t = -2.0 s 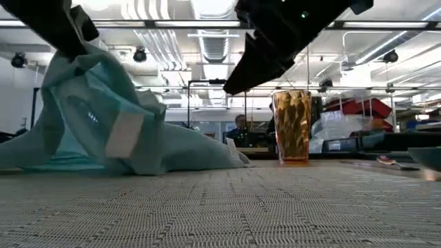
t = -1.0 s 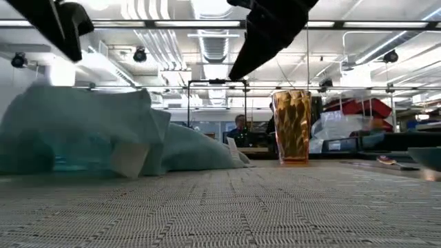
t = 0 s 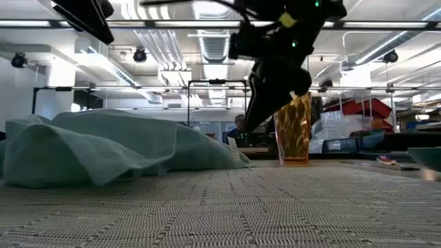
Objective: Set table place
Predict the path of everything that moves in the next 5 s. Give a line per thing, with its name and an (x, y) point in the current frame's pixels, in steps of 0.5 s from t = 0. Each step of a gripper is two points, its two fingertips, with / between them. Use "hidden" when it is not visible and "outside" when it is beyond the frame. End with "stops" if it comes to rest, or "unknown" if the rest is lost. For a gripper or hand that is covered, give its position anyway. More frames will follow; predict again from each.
teal cloth napkin: (110, 147) (110, 147) (105, 147) (99, 147) (96, 147) (96, 147) (96, 147) (96, 147) (96, 148) (99, 151) (89, 124)
left gripper: (107, 44)/(114, 40) (112, 41)/(118, 38) (117, 38)/(124, 34) (123, 34)/(130, 30) (118, 47)/(127, 45) (106, 72)/(117, 72) (93, 96)/(107, 100) (67, 106)/(93, 110) (42, 129)/(86, 127) (59, 181)/(91, 161) (68, 109)/(79, 101)
right gripper: (247, 133)/(242, 129) (260, 161)/(254, 156) (246, 163)/(240, 158) (232, 166)/(227, 161) (227, 167)/(221, 162) stops

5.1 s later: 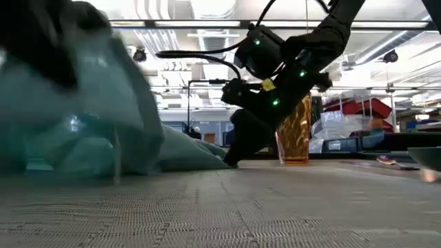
teal cloth napkin: (86, 117) (107, 103) (127, 118) (124, 127) (127, 128) (127, 128) (126, 128) (132, 116) (141, 100) (150, 84) (155, 81)
right gripper: (230, 166)/(224, 161) (269, 90)/(263, 85) (333, 106)/(326, 102) (386, 146)/(367, 141) (412, 149)/(366, 140) (412, 176)/(383, 167) (380, 176)/(370, 172) outside outside outside outside

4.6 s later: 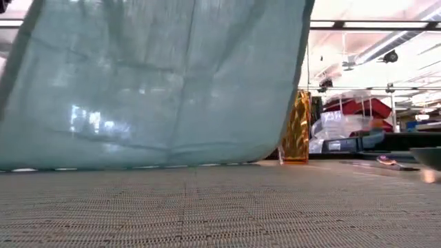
teal cloth napkin: (152, 81) (156, 80) (160, 79) (167, 80) (179, 86) (162, 105) (162, 105) (176, 106) (185, 107) (185, 105) (199, 106)
right gripper: outside outside outside outside (369, 25)/(362, 19) (402, 116)/(396, 113) outside outside outside outside outside

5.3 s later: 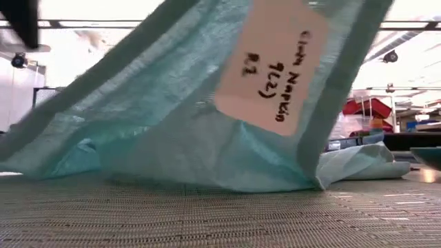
teal cloth napkin: (220, 109) (289, 121) (303, 138) (297, 126) (270, 106) (238, 84) (238, 81) (223, 81) (206, 73) (199, 76) (214, 85)

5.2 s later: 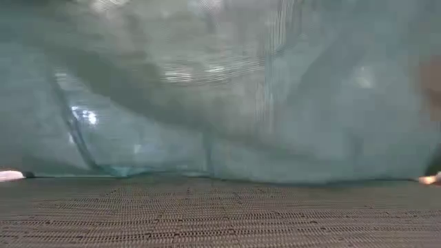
teal cloth napkin: (220, 88) (220, 116) (219, 107) (215, 137) (229, 152) (242, 161) stops
left gripper: outside outside outside (36, 83)/(42, 79) (48, 103)/(56, 100) (50, 110)/(58, 106) (64, 124)/(71, 121) (86, 147)/(92, 145) (99, 161)/(106, 160) (101, 162)/(107, 161) (107, 160)/(114, 158)
right gripper: outside outside outside (369, 100)/(363, 96) (360, 122)/(354, 118) (360, 130)/(354, 126) (358, 130)/(352, 126) (356, 130)/(350, 126) stops

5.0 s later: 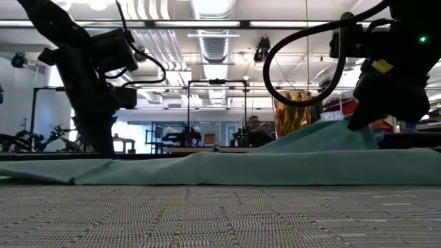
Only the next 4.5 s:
teal cloth napkin: (245, 163) (245, 163) (245, 163) (245, 163) (244, 161) (243, 160) (240, 161) (234, 169) stops
left gripper: (107, 160)/(114, 158) (106, 160)/(113, 158) (104, 161)/(111, 159) (103, 162)/(110, 159) (101, 159)/(107, 157) (97, 155)/(103, 153) (97, 146)/(103, 144) (101, 130)/(107, 126) (78, 125)/(86, 124) (27, 162)/(38, 160)
right gripper: (353, 131)/(347, 127) (353, 131)/(347, 127) (352, 131)/(347, 127) (352, 131)/(346, 127) (351, 132)/(345, 127) (351, 132)/(345, 127) (353, 130)/(347, 126) (356, 127)/(351, 123) (355, 110)/(349, 105) (365, 139)/(350, 136)

